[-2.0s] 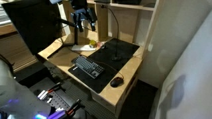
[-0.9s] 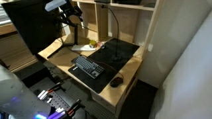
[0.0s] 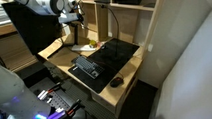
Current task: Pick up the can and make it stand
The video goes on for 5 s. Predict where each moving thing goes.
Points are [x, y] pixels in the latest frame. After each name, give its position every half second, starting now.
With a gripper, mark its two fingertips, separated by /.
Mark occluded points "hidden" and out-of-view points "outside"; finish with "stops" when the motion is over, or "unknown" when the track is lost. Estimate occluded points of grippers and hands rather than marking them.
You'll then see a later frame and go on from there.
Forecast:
gripper: [82, 23]/[74, 26] [84, 31]/[75, 32] [82, 32]/[74, 32] [90, 32]/[83, 33] [91, 32]/[83, 32] [90, 34]/[83, 33] [90, 35]/[83, 34] [89, 35]/[82, 34] [89, 35]/[82, 34] [90, 36]/[83, 36] [93, 44]/[86, 44]

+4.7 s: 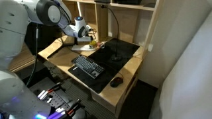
gripper: [91, 41]/[84, 41] [93, 45]/[87, 45] [93, 46]/[87, 46] [100, 38]/[93, 38] [97, 38]/[90, 37] [96, 40]/[89, 39] [93, 43]/[86, 42] [89, 45]/[83, 44] [91, 45]/[85, 43] [88, 45]/[82, 42] [90, 44]/[85, 40]

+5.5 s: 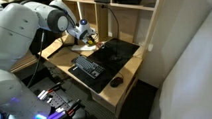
yellow can: [90, 43] [90, 43] [91, 43] [91, 43] [91, 43] [92, 42] [90, 40] [87, 39] [82, 40] [78, 39] [78, 37]
gripper: [93, 41]/[88, 37] [91, 44]/[87, 40] [89, 45]/[85, 41] [91, 45]/[87, 41] [92, 45]/[88, 41] [92, 44]/[89, 42] [92, 41]/[89, 39] [91, 43]/[87, 40] [86, 43]/[82, 40] [79, 42]/[76, 38] [78, 40]/[77, 36]

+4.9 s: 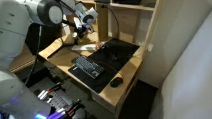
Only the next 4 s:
yellow can: [78, 37] [80, 41] [81, 43] [81, 43] stops
gripper: [78, 40]/[77, 36] [80, 44]/[80, 40] [80, 45]/[81, 41] [79, 44]/[80, 41] [80, 40]/[82, 37] [80, 44]/[83, 42] [80, 45]/[83, 43] [80, 47]/[84, 43] [83, 48]/[86, 44]

